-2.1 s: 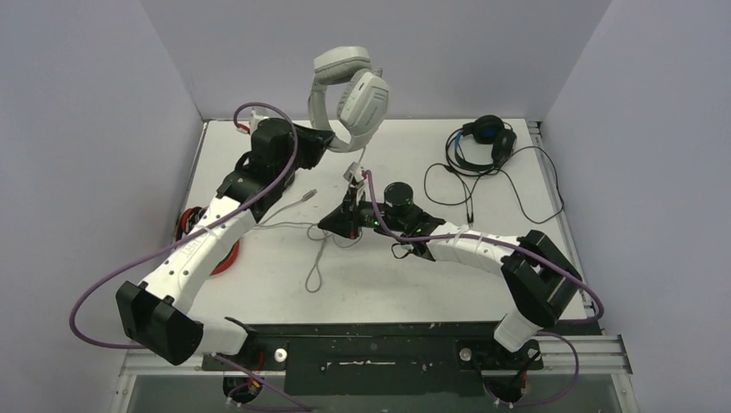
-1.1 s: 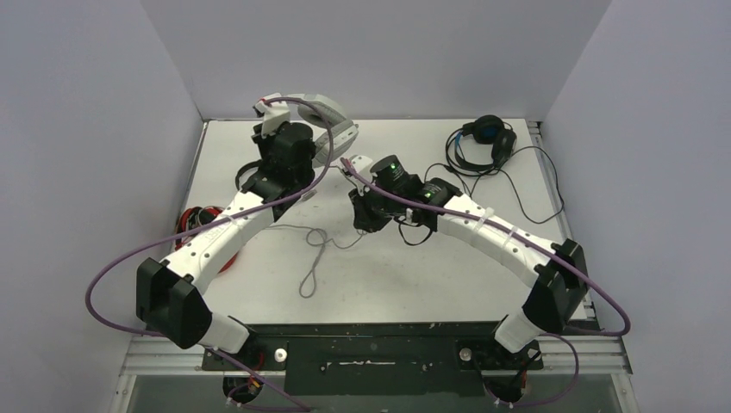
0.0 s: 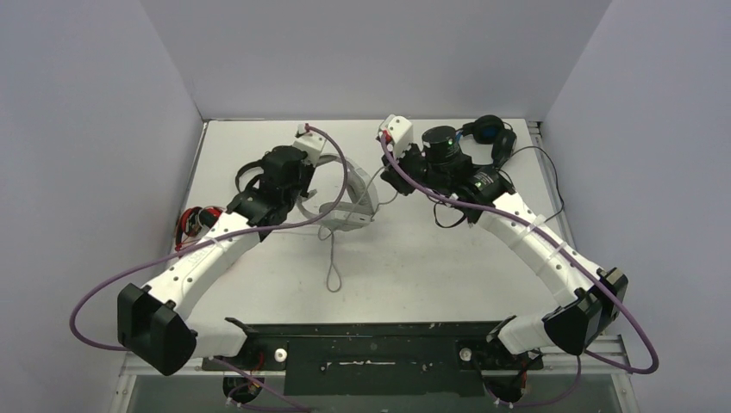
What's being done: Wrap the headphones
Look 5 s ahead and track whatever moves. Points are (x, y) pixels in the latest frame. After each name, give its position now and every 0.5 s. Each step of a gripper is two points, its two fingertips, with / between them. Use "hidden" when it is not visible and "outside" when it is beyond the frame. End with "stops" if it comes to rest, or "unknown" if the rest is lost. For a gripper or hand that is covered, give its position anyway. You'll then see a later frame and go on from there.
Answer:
white headphones with grey cable: (340, 196) (340, 201) (339, 206) (345, 214) (353, 217) (353, 201) (364, 196) (379, 208) (392, 218) (391, 205) (384, 178)
robot's left gripper: (299, 170)/(303, 172) (311, 175)/(314, 177) (299, 164)/(303, 167) (309, 177)/(313, 180) (324, 187)/(328, 189) (313, 183)/(316, 184) (328, 183)/(332, 183) (337, 198)/(341, 199) (357, 201)/(360, 203) (354, 181)/(357, 183) (342, 159)/(346, 159)
robot's right gripper: (382, 175)/(385, 172) (390, 183)/(395, 176) (393, 189)/(395, 187) (391, 179)/(393, 177) (396, 158)/(398, 156) (401, 170)/(403, 167) (377, 169)/(378, 166) (411, 143)/(413, 141) (411, 156)/(413, 154) (411, 174)/(421, 165) (403, 190)/(423, 167)

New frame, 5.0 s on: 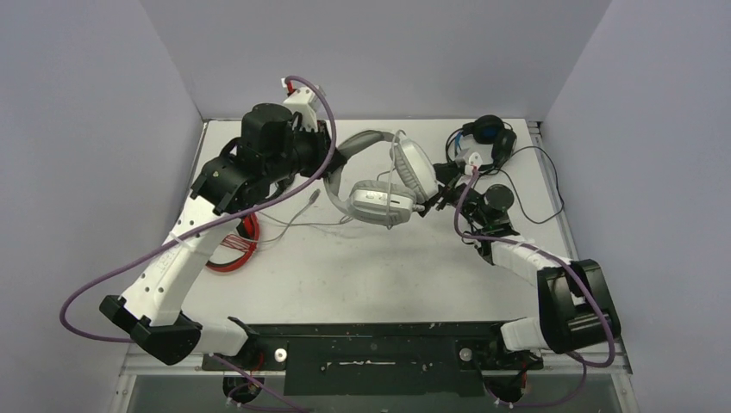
white headphones with grey cable: (384, 179) (380, 158) (375, 138) (360, 132) (344, 135) (327, 132) (315, 123) (308, 90) (288, 64) (256, 51) (223, 39)
robot's left gripper: (342, 158)/(346, 159) (343, 146)/(347, 146) (343, 136)/(347, 136) (315, 135)/(318, 133) (297, 142)/(300, 140) (269, 136)/(273, 135) (255, 136)/(259, 135) (239, 94)/(243, 92) (242, 76)/(247, 73) (220, 59)/(225, 56) (152, 65)/(157, 61)
robot's right gripper: (403, 189)/(423, 167) (369, 187)/(382, 161) (360, 173)/(362, 169) (326, 222)/(327, 219) (309, 233)/(309, 228) (310, 230)/(310, 226) (319, 231)/(320, 225) (324, 229)/(345, 215) (329, 226)/(348, 215) (370, 212)/(372, 212) (483, 163)/(485, 163)

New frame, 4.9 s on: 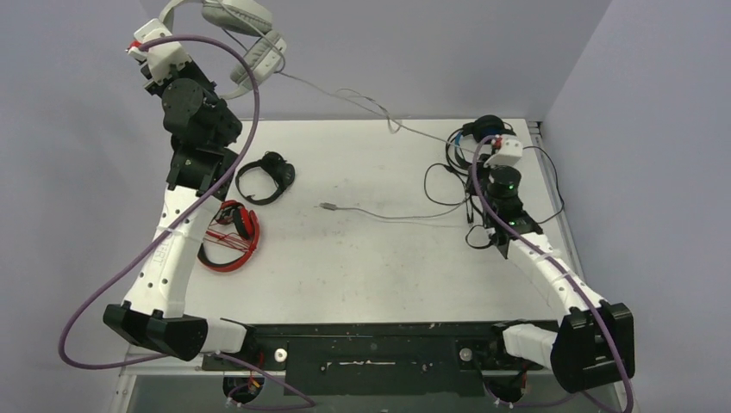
white headphones with grey cable: (228, 39) (184, 39) (140, 40) (183, 34) (249, 28) (262, 29) (270, 26) (266, 8) (248, 0) (241, 0) (238, 0)
robot's left gripper: (159, 65)/(164, 61) (88, 81)/(92, 77) (86, 90)/(88, 85) (126, 71)/(129, 66) (185, 48)/(189, 45) (203, 46)/(207, 43) (212, 47)/(216, 44) (198, 15)/(202, 12) outside outside outside
robot's right gripper: (472, 168)/(474, 169) (582, 144)/(584, 146) (668, 129)/(673, 136) (502, 110)/(554, 111) (434, 169)/(471, 159) (337, 150)/(360, 124) (286, 124)/(311, 104) (293, 128)/(298, 124) (304, 181)/(307, 178) (334, 221)/(338, 217) (326, 205)/(340, 187)

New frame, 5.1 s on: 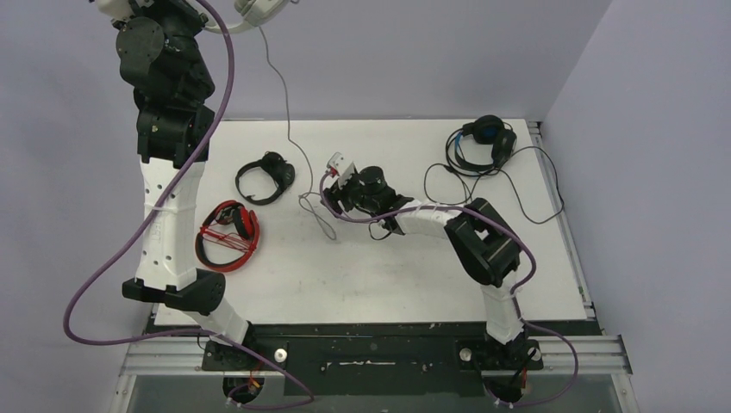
white headphones with grey cable: (238, 0) (232, 1) (212, 18) (188, 58) (183, 82) (211, 83) (269, 89) (318, 103) (334, 115) (348, 128) (356, 134)
robot's left gripper: outside outside (143, 28)/(148, 24) (120, 107)/(123, 103) (139, 121)/(141, 117) (160, 117)/(163, 113) (212, 106)/(216, 103) (273, 113)/(276, 111) (314, 132)/(317, 130) stops
robot's right gripper: (321, 201)/(335, 184) (346, 210)/(348, 208) (491, 188)/(493, 189) (605, 151)/(606, 154) outside (670, 66)/(723, 105) (490, 159)/(524, 177) (354, 213)/(379, 192) (355, 209)/(379, 183) (371, 228)/(391, 201) (390, 197)/(415, 173)

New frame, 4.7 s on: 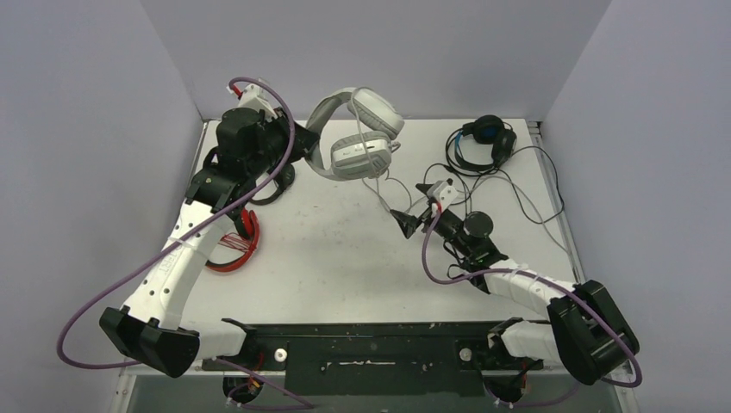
white headphones with grey cable: (354, 133) (358, 135) (361, 132) (361, 131) (346, 146) (337, 176) (338, 204) (342, 218) (353, 222) (369, 216) (381, 193)
robot's left gripper: (315, 136)/(318, 135) (318, 137)/(321, 136) (320, 135)/(323, 133) (328, 132)/(331, 130) (297, 137)/(301, 136) (288, 149)/(292, 150) (307, 171)/(310, 174) (314, 178)/(317, 181) (334, 180)/(337, 183) (343, 174)/(346, 177) (350, 153)/(354, 155)
robot's right gripper: (390, 210)/(415, 185) (386, 181)/(410, 159) (379, 187)/(382, 184) (336, 233)/(337, 231) (321, 260)/(321, 258) (351, 216)/(352, 214) (378, 201)/(379, 198) (380, 196)/(384, 192) (387, 194)/(393, 187) (380, 181)/(388, 168) (371, 180)/(377, 170)

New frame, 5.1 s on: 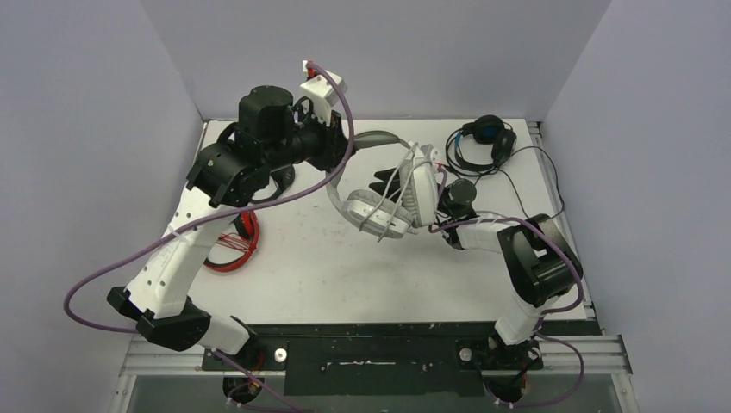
white headphones with grey cable: (384, 185) (387, 156) (375, 139) (361, 108) (360, 103) (339, 128) (327, 171) (340, 197) (347, 216) (352, 223) (367, 213)
robot's left gripper: (352, 146)/(356, 149) (347, 133)/(351, 134) (327, 131)/(331, 130) (313, 113)/(317, 112) (318, 112)/(321, 110) (285, 123)/(289, 122) (278, 137)/(282, 139) (323, 170)/(326, 173) (323, 173)/(326, 176) (330, 181)/(333, 184) (342, 167)/(345, 170)
robot's right gripper: (370, 182)/(375, 173) (353, 212)/(354, 206) (334, 246)/(334, 239) (328, 252)/(328, 249) (326, 251)/(327, 248) (316, 261)/(316, 258) (357, 211)/(359, 208) (378, 196)/(381, 193) (389, 185)/(395, 179) (399, 177)/(402, 173) (393, 191)/(400, 183)

